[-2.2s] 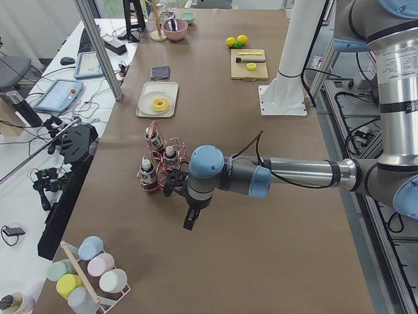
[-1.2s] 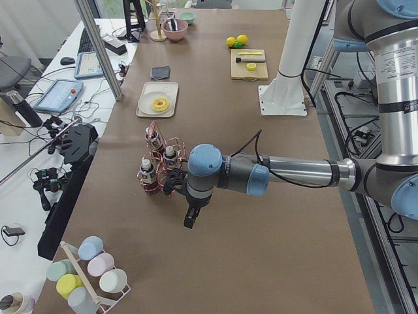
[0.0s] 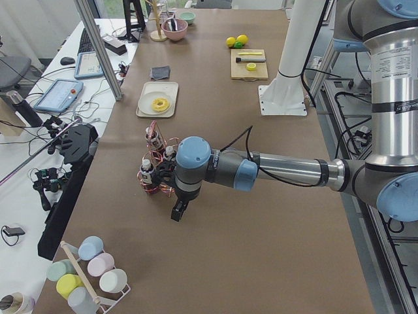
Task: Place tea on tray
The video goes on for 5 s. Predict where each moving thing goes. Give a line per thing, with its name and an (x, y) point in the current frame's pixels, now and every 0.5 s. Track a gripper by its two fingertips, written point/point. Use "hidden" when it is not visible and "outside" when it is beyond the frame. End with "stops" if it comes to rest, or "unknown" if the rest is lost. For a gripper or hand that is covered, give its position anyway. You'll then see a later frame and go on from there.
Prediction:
robot's left gripper: (178, 217)/(189, 196) (176, 216)/(188, 196) (176, 214)/(188, 194) (182, 183)/(190, 163) (188, 164)/(193, 147) (179, 159)/(184, 142) (172, 156)/(178, 140) (169, 158)/(176, 144) (169, 155)/(173, 148) (169, 155)/(171, 149) (165, 145)/(168, 139)

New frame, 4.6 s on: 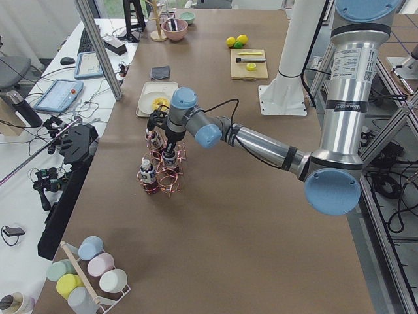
dark tea bottle with white cap: (170, 164) (169, 157) (168, 151) (171, 140) (184, 120) (198, 100) (207, 88) (212, 85) stops
robot's left gripper: (169, 154)/(171, 149) (165, 143)/(167, 137) (164, 134)/(167, 129) (177, 120)/(180, 115) (194, 108)/(195, 103) (200, 88)/(201, 83) (207, 74)/(207, 71) (213, 73)/(213, 69) (214, 76)/(214, 72) (215, 78)/(214, 71) (214, 74)/(214, 64)

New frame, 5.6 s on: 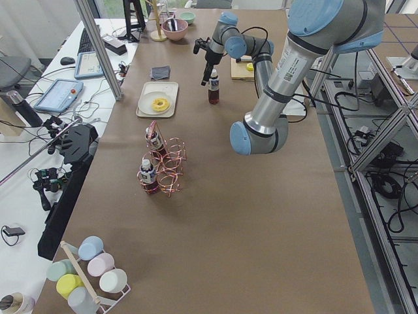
dark tea bottle with white cap: (214, 88) (214, 88) (214, 88) (214, 88) (214, 88) (214, 88) (214, 88) (214, 88) (214, 88) (214, 88) (204, 80)
robot's left gripper: (200, 90)/(203, 80) (192, 105)/(194, 95) (189, 134)/(194, 124) (181, 170)/(190, 157) (168, 199)/(181, 182) (165, 212)/(178, 194) (165, 217)/(178, 198) (163, 219)/(176, 200) stops
robot's right gripper: (188, 2)/outside (182, 9)/(184, 5) (182, 18)/(183, 14) (186, 24)/(187, 20) (190, 35)/(191, 30) (199, 50)/(200, 43) (210, 65)/(210, 57) (212, 74)/(212, 66) (211, 76)/(211, 69) (210, 75)/(210, 70) (206, 68)/(206, 65)

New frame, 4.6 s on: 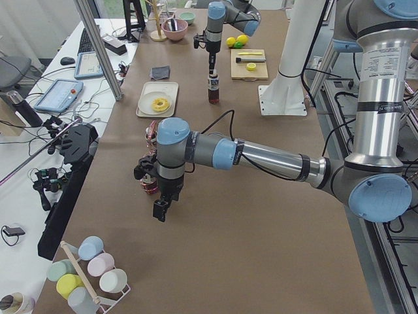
dark tea bottle with white cap: (214, 88) (203, 79) (192, 71) (175, 67) (163, 67) (160, 69) (160, 72) (159, 74) stops
robot's left gripper: (162, 220)/(175, 201) (160, 220)/(173, 201) (160, 219)/(173, 200) (158, 218)/(171, 199) (156, 215)/(170, 197) (153, 213)/(167, 195) (152, 214)/(166, 196) (151, 216)/(165, 198) stops
robot's right gripper: (210, 74)/(210, 71) (205, 66)/(205, 63) (189, 54)/(190, 51) (167, 53)/(169, 51) (154, 53)/(156, 50) (152, 56)/(153, 53) (152, 59)/(153, 57) (153, 62)/(154, 59) (153, 62)/(154, 60) (152, 63)/(155, 57) (160, 53)/(163, 45)

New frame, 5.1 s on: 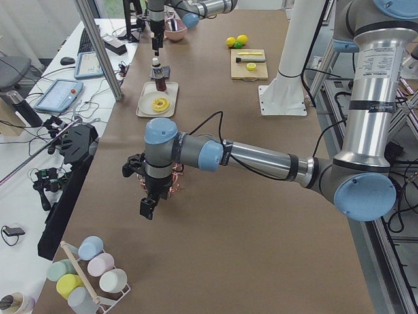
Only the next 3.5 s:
robot's left gripper: (149, 218)/(163, 200) (149, 217)/(163, 199) (149, 218)/(164, 199) (167, 223)/(178, 202) (177, 230)/(186, 208) stops
robot's right gripper: (165, 49)/(168, 42) (185, 40)/(186, 30) (188, 21)/(186, 12) (195, 11)/(192, 5) (200, 10)/(198, 5) stops

